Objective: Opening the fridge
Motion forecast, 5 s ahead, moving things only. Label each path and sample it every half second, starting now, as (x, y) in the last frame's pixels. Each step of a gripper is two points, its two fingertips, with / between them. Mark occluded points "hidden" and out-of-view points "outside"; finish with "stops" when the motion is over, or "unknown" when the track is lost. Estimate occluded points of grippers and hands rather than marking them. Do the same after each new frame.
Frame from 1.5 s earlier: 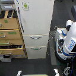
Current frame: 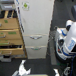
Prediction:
robot's right gripper: (26, 61)/(30, 68) (29, 52)/(32, 58) (28, 43)/(32, 48) (27, 36)/(31, 40) (26, 32)/(31, 36) (26, 28)/(31, 31) (25, 21)/(30, 23) (21, 19)/(27, 21) (16, 20)/(22, 21) (16, 20)/(21, 21) (17, 21)/(21, 22)

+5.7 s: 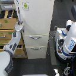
white fridge door: (35, 16) (35, 16) (35, 16) (35, 19) (36, 21) (36, 23) (39, 25) (41, 27) (45, 30) (58, 26) (64, 22)
robot's right gripper: (18, 22)/(21, 22) (20, 22)/(21, 22) (20, 22)/(21, 22) (20, 27)/(21, 28) (17, 32)/(19, 34) (11, 29)/(14, 33) (1, 28)/(5, 35) (18, 28)/(21, 34) (38, 26)/(43, 31) (54, 27)/(59, 33) (75, 36)/outside

